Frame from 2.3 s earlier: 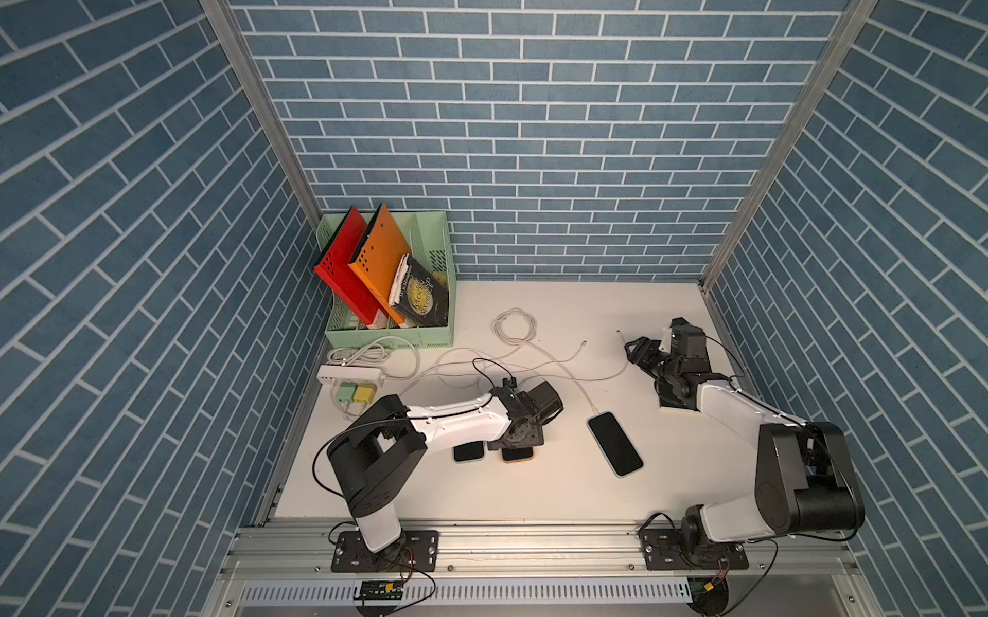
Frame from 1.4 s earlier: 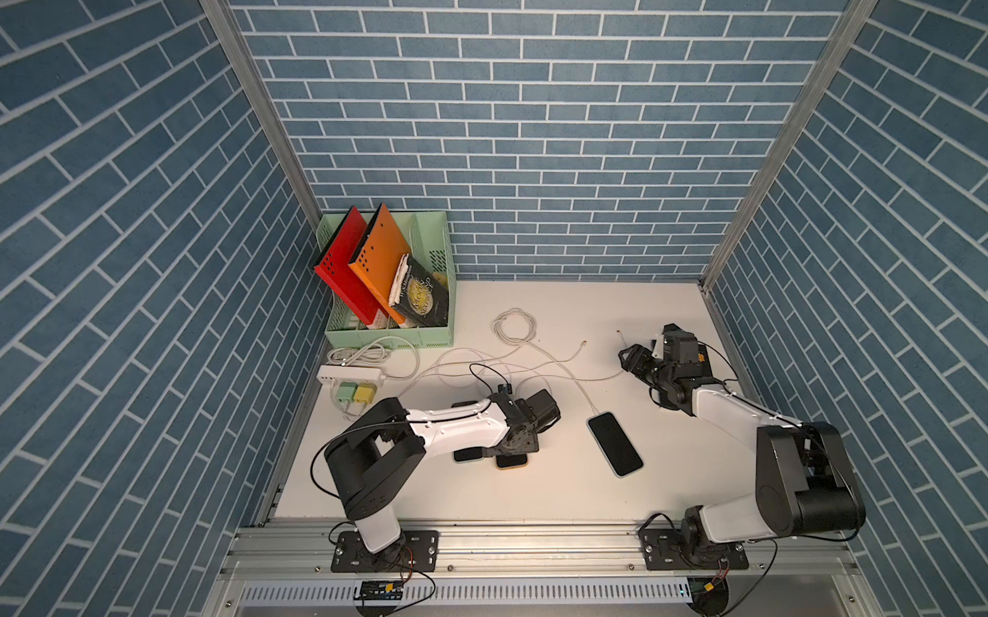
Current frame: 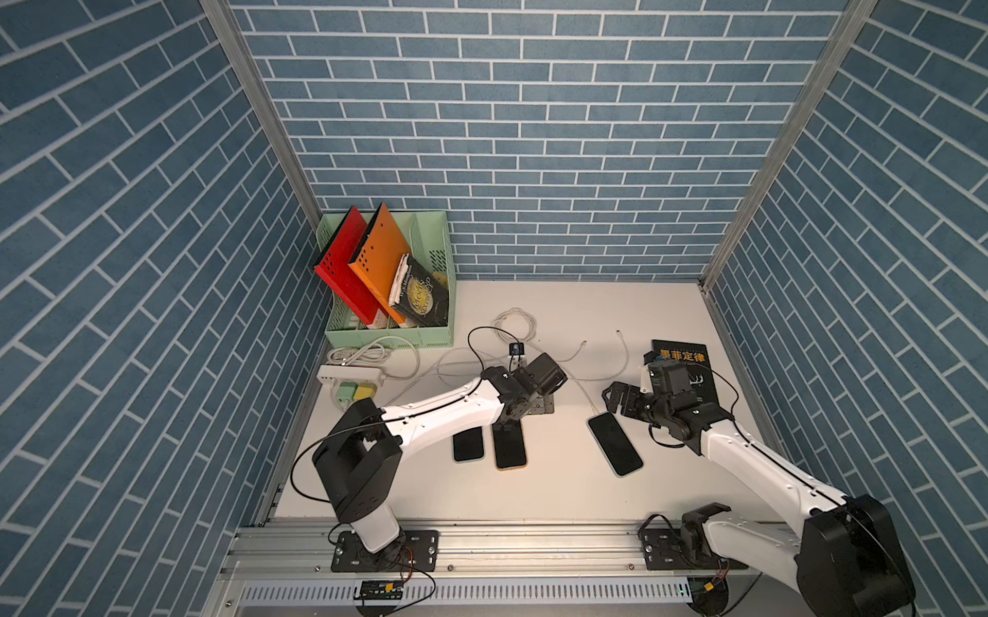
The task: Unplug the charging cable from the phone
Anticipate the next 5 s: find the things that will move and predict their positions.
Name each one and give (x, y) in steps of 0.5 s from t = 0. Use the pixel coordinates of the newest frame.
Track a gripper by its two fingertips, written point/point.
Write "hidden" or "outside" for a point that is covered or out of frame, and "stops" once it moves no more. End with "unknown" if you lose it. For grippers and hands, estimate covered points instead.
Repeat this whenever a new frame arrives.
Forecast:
phone with light blue case: (614, 443) (614, 443) (611, 444) (611, 444) (611, 444) (614, 443) hidden (641, 420) stops
robot's left gripper: (503, 399)/(542, 397) (494, 410)/(533, 408) (495, 410)/(534, 407) (470, 384)/(509, 374) (464, 384)/(503, 374) (465, 384)/(503, 375) (462, 391)/(500, 382) stops
robot's right gripper: (604, 394)/(637, 403) (610, 426)/(644, 436) (596, 438)/(629, 447) (576, 429)/(609, 433) (556, 450)/(589, 453) (585, 444)/(620, 453) (608, 423)/(643, 440) (616, 384)/(648, 404) (610, 368)/(641, 386) (576, 365)/(605, 377) (540, 372)/(567, 376)

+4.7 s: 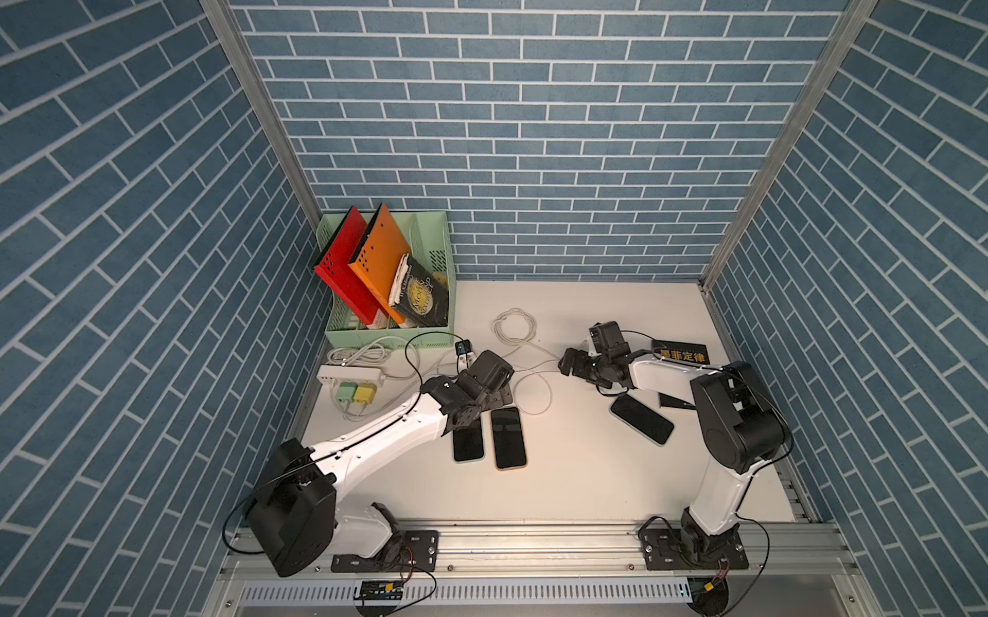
phone with light blue case: (642, 418) (637, 420) (631, 423) (631, 423) (631, 423) (627, 411) (619, 393) (616, 393) (613, 395) (611, 394) (605, 392)
white charging cable: (523, 346) (523, 352) (522, 359) stops
robot's right gripper: (558, 366)/(587, 375) (536, 378)/(560, 380) (525, 407)/(555, 404) (581, 411)/(615, 423) (617, 427)/(647, 452) (619, 404)/(649, 429) (604, 374)/(636, 392) (603, 376)/(634, 389) (596, 387)/(630, 402) (596, 390)/(626, 403) (595, 387)/(621, 400)

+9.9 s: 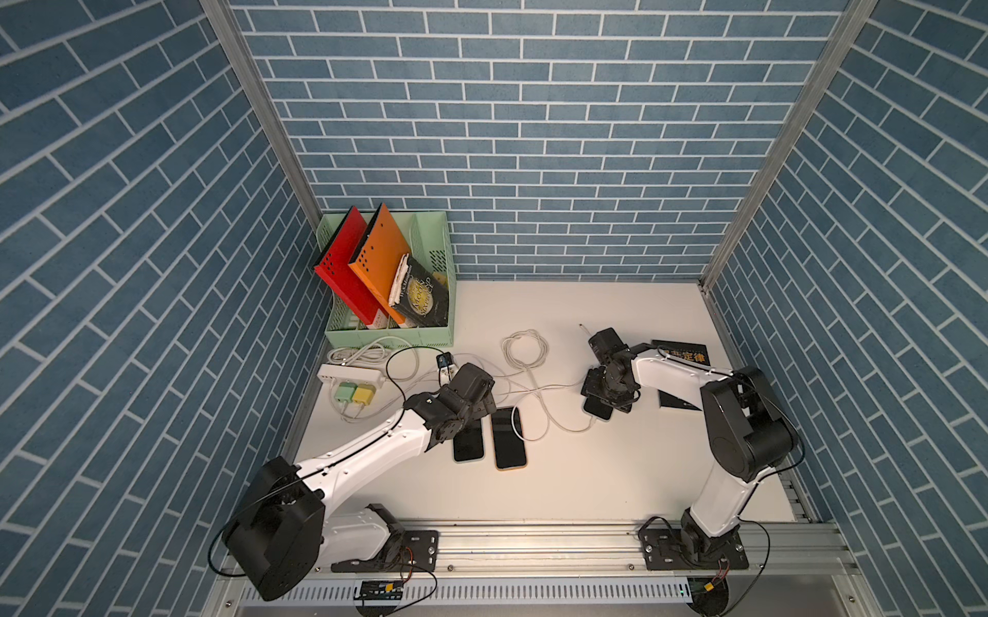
phone with light blue case: (604, 393) (605, 393) (605, 384) (600, 364) (597, 355) (596, 351) stops
robot's left gripper: (450, 406)/(486, 394) (450, 405)/(486, 393) (458, 395)/(492, 385) (490, 372)/(520, 368) (533, 372)/(554, 372) (565, 377)/(583, 380) (571, 379)/(588, 382) (577, 376)/(590, 379) stops
robot's right gripper: (586, 395)/(613, 406) (589, 394)/(616, 406) (589, 383)/(616, 395) (586, 361)/(612, 374) (583, 351)/(608, 364) (581, 347)/(607, 360) stops

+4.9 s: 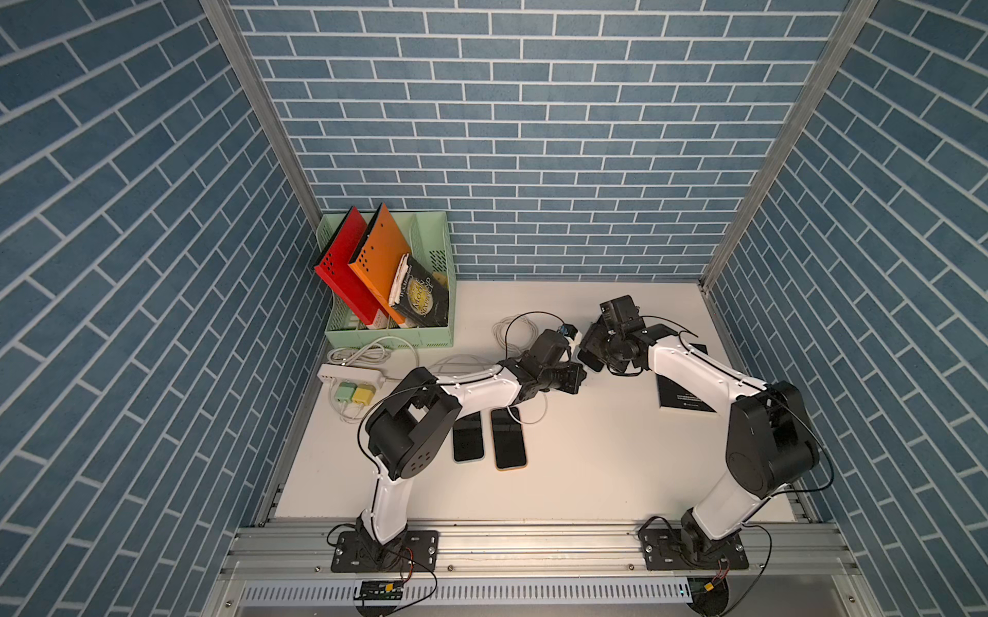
phone with light blue case: (597, 346) (601, 342) (619, 327) (637, 347) (651, 375) (650, 383) (648, 388) (647, 395) (638, 403) (607, 410) (585, 415)
robot's left gripper: (583, 375)/(586, 376) (585, 372)/(587, 373) (581, 378)/(583, 379) (591, 367)/(593, 368) (592, 352)/(595, 353) (572, 345)/(595, 348) (543, 364)/(566, 363) (537, 381)/(561, 379) (545, 368)/(568, 365) (548, 351)/(573, 348) (535, 328)/(564, 324)
robot's right gripper: (585, 341)/(608, 356) (587, 337)/(610, 354) (606, 321)/(629, 339) (620, 335)/(643, 353) (639, 367)/(665, 385) (637, 375)/(664, 392) (633, 392)/(661, 407) (632, 396)/(660, 412) (622, 401)/(649, 414) (592, 414)/(620, 421) (559, 424)/(588, 425)

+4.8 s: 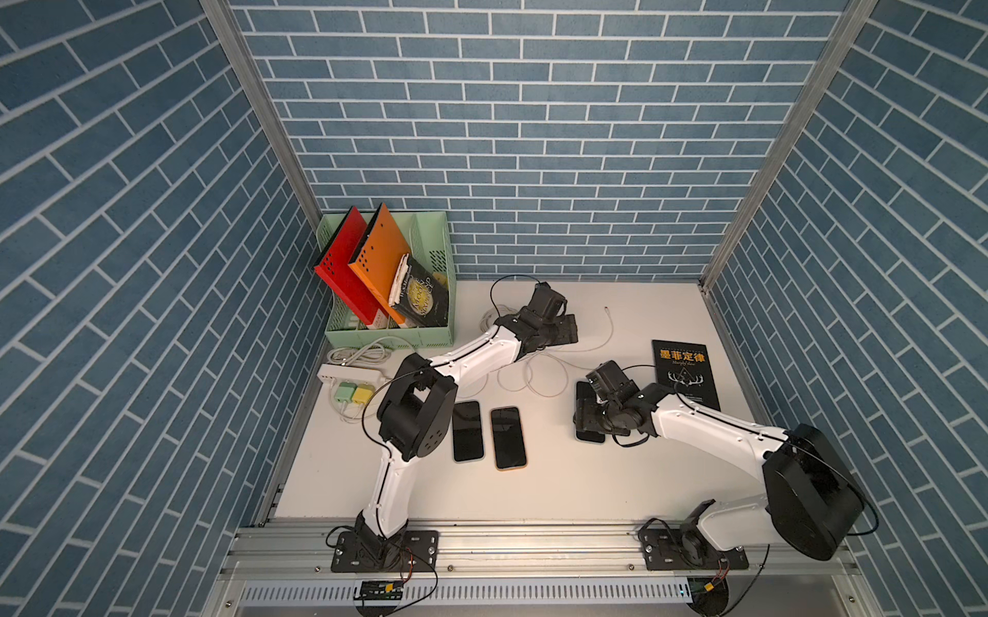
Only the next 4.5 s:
phone with light blue case: (590, 412) (577, 419) (564, 426) stops
robot's left gripper: (548, 332)/(576, 328) (499, 350)/(527, 344) (470, 371)/(498, 362) (466, 371)/(495, 361) (452, 359)/(487, 346) (389, 344)/(431, 331) (366, 368)/(405, 355) stops
robot's right gripper: (574, 420)/(602, 423) (542, 432)/(570, 429) (544, 441)/(572, 437) (541, 442)/(578, 437) (553, 381)/(591, 381) (626, 324)/(666, 335) (662, 339)/(703, 354) (677, 354)/(719, 369) (665, 364)/(707, 374) (659, 364)/(699, 370)

